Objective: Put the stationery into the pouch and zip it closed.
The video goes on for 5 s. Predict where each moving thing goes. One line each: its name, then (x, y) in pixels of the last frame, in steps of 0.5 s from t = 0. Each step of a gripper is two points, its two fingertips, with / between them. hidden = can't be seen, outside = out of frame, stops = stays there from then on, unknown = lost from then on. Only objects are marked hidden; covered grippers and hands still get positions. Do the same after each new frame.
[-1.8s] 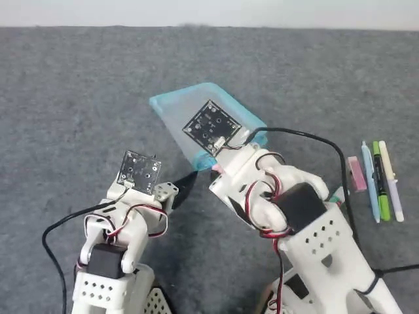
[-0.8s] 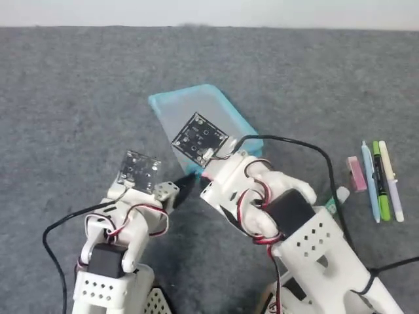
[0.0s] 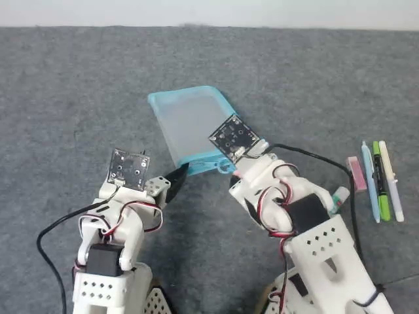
blue-trimmed mesh zipper pouch: (200, 127) (201, 127) (231, 146) (215, 143) (200, 136) (195, 135) (194, 137) (207, 140) (215, 142) stops
left gripper: (143, 150)/(189, 164) (143, 150)/(188, 164) (154, 153)/(185, 165) (159, 151)/(168, 157) (154, 153)/(160, 157) (150, 155)/(157, 158) (149, 155)/(156, 158) (164, 158)/(170, 161) (174, 160)/(179, 163) stops
right gripper: (235, 173)/(240, 168) (220, 180)/(226, 175) (207, 202)/(213, 197) (223, 197)/(229, 192) (251, 179)/(256, 173) (271, 173)/(277, 167) (321, 178)/(330, 169) (361, 187)/(374, 178) (376, 189)/(392, 182) (383, 187)/(400, 181) (386, 187)/(403, 181)

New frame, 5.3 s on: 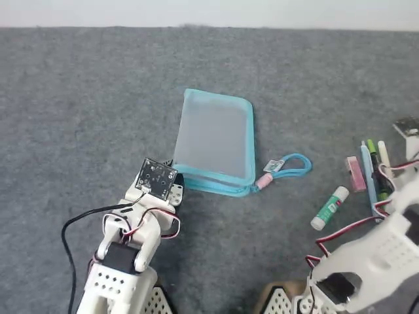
cream and lilac pen: (391, 181) (384, 183) (387, 187) (363, 194) (333, 204) (326, 205) (333, 202) (342, 199) (344, 208) (345, 218) (346, 211)
green and black marker: (379, 179) (374, 180) (372, 181) hidden (371, 180) (371, 180) hidden hidden (371, 180) (371, 180) hidden
right gripper: (388, 186)/(405, 181) (382, 190)/(394, 186) (385, 196)/(394, 192) (363, 203)/(371, 198) (335, 213)/(343, 207) (329, 217)/(336, 210) (335, 211)/(343, 205) (348, 208)/(354, 201) (372, 219)/(381, 210) (363, 226)/(374, 216) (351, 223)/(362, 214)

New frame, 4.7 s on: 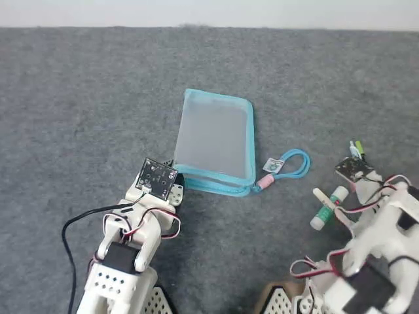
blue-trimmed mesh zipper pouch: (215, 142) (216, 141) (216, 141) (216, 141) (216, 141) (213, 140) (210, 139) (206, 138) (203, 138) (201, 137) (198, 137)
cream and lilac pen: (344, 219) (347, 206) (350, 192) (276, 205) (243, 204) (242, 200) (243, 202) (243, 204) (287, 204) (340, 203) (394, 203)
left gripper: (174, 160)/(179, 163) (174, 158)/(179, 162) (175, 156)/(180, 160) (175, 154)/(181, 157) (175, 152)/(181, 156) (172, 151)/(177, 155) (166, 149)/(172, 153) (161, 146)/(166, 150) (157, 146)/(163, 150) (155, 145)/(160, 149) (152, 145)/(157, 149)
right gripper: (350, 228)/(361, 218) (352, 220)/(362, 212) (355, 211)/(363, 207) (289, 221)/(295, 214) (257, 217)/(262, 210) (253, 213)/(258, 206) (252, 214)/(257, 207) (251, 215)/(257, 208) (293, 215)/(299, 208) (346, 214)/(353, 208) (399, 214)/(406, 207)

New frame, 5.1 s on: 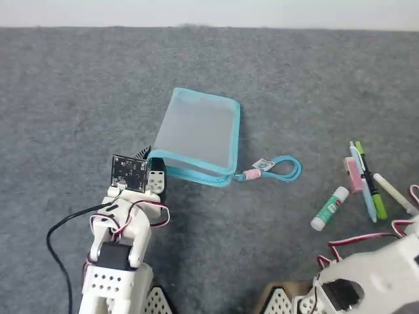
blue-trimmed mesh zipper pouch: (198, 137) (198, 137) (198, 137) (198, 137) (204, 136) (204, 136) (202, 135) (216, 134) (216, 134) (224, 144) (221, 145)
cream and lilac pen: (405, 203) (405, 204) (406, 204) (396, 185) (301, 172) (234, 207) (244, 184) (243, 157) (229, 135) (224, 133) (222, 133)
left gripper: (151, 145)/(156, 149) (151, 145)/(156, 149) (152, 147)/(157, 151) (152, 147)/(157, 151) (160, 148)/(166, 152) (160, 145)/(165, 149) (160, 146)/(166, 150) (184, 155)/(189, 159) (184, 155)/(189, 159) (178, 155)/(184, 158) (175, 152)/(180, 156)
right gripper: (410, 214)/(417, 207) (409, 215)/(416, 208) (406, 212)/(414, 207) (395, 193)/(403, 189) (303, 184)/(311, 179) (243, 217)/(248, 210) (242, 188)/(249, 182) (242, 167)/(250, 160) (243, 156)/(257, 146) (308, 159)/(323, 148) (368, 190)/(385, 182)

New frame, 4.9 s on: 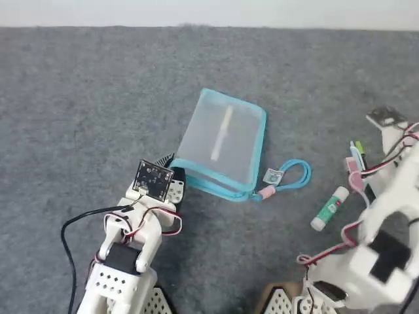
blue-trimmed mesh zipper pouch: (221, 145) (221, 145) (221, 145) (221, 145) (221, 145) (221, 145) (211, 143) (206, 141) (208, 135) (214, 135) (218, 135)
cream and lilac pen: (222, 133) (222, 133) (222, 133) (222, 133) (222, 133) (222, 133) (213, 132) (208, 131) (203, 125) (209, 125) (216, 126)
green and black marker: (371, 180) (371, 180) (371, 180) (369, 180) (367, 171) (335, 169) (270, 192) (246, 207) (250, 177) (248, 154) (236, 141)
left gripper: (175, 152)/(180, 156) (175, 152)/(180, 156) (175, 152)/(180, 156) (175, 152)/(180, 156) (175, 152)/(180, 156) (174, 152)/(179, 156) (164, 150)/(169, 154) (158, 149)/(163, 153) (171, 152)/(176, 156) (181, 155)/(186, 159) (184, 155)/(189, 159)
right gripper: (368, 190)/(385, 182) (370, 190)/(387, 183) (368, 189)/(382, 183) (367, 188)/(377, 184) (367, 183)/(375, 180) (339, 185)/(347, 180) (282, 207)/(288, 200) (256, 218)/(262, 211) (256, 190)/(263, 183) (251, 167)/(258, 161) (233, 155)/(245, 146)

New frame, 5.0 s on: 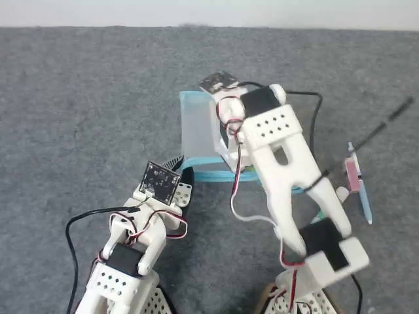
green and black marker: (236, 141) (240, 131) (238, 131) (238, 131) (238, 131) (238, 131) (238, 131) (238, 131) (238, 130) (236, 126) hidden
light blue pen: (360, 183) hidden (360, 183) (360, 183) (361, 182) (363, 181) (316, 174) (264, 196) (257, 192) (250, 167) (241, 163)
right gripper: (233, 155)/(245, 146) (269, 148)/(283, 137) (353, 191)/(369, 181) (362, 201)/(377, 194) (361, 198)/(373, 193) (365, 195)/(374, 191) (327, 195)/(335, 189) (286, 216)/(292, 209) (268, 205)/(274, 198) (254, 178)/(262, 171) (237, 165)/(248, 156)

